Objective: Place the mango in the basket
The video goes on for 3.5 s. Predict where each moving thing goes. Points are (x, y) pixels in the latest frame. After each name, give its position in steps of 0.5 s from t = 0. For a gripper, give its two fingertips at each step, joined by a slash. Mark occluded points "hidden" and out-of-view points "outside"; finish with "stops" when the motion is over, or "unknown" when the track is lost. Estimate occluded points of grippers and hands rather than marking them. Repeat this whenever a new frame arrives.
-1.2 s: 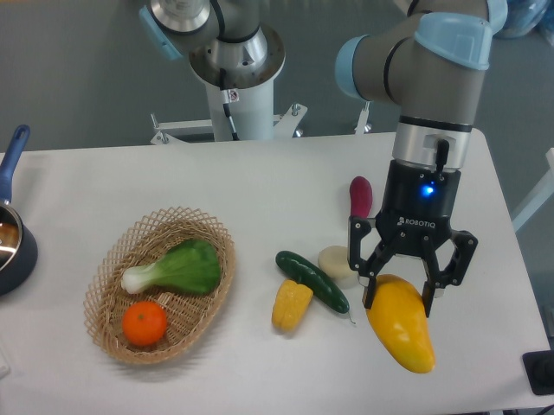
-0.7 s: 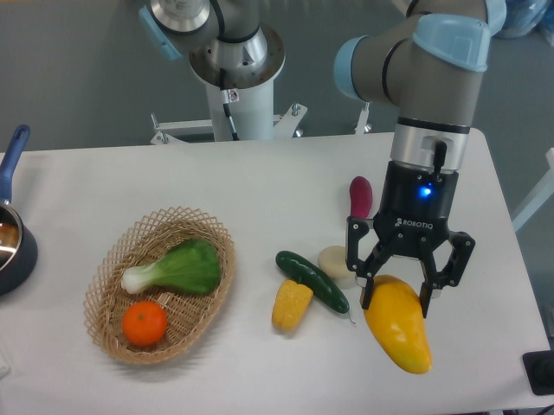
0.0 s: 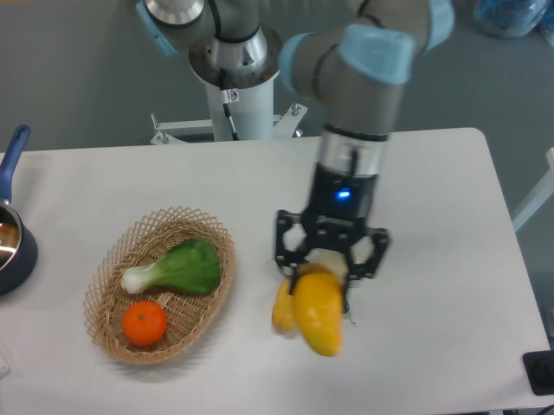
yellow mango: (318, 310) (236, 298) (155, 286) (158, 288) (168, 292) (177, 296) (184, 300) (191, 305)
gripper: (341, 300)/(317, 296) (244, 299)/(223, 294) (179, 280)/(162, 273) (187, 283)/(171, 276) (194, 287)/(175, 280) (214, 287)/(172, 271) (229, 278)/(186, 265) (320, 254)/(260, 251)

